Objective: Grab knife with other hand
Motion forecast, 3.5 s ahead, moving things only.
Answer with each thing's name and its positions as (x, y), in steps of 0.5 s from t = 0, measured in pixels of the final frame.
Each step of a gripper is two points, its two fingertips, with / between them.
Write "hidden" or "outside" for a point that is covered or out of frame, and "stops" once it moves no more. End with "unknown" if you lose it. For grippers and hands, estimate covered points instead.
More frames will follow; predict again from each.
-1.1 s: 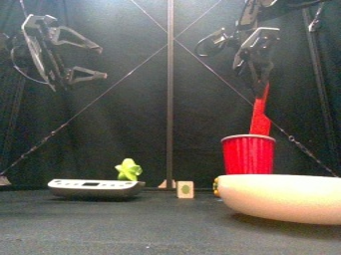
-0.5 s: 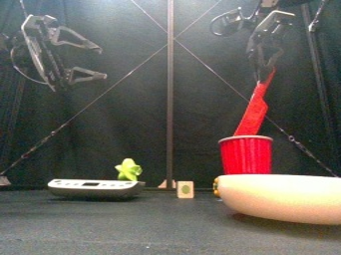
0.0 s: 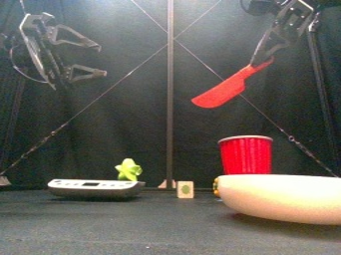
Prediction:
red plastic knife: (229, 88) (200, 84) (188, 73) (185, 63) (179, 58) (175, 59) stops
left gripper: (100, 48)/(106, 73) (99, 43)/(106, 67) (107, 39)/(114, 63) (121, 39)/(129, 62) (131, 38)/(138, 59) (139, 44)/(144, 61) (140, 52)/(142, 58) (141, 54)/(142, 58)
right gripper: (254, 66)/(250, 64) (230, 71)/(228, 68) (222, 65)/(220, 63) (221, 59)/(219, 56) (215, 56)/(213, 52) (210, 57)/(208, 53) stops

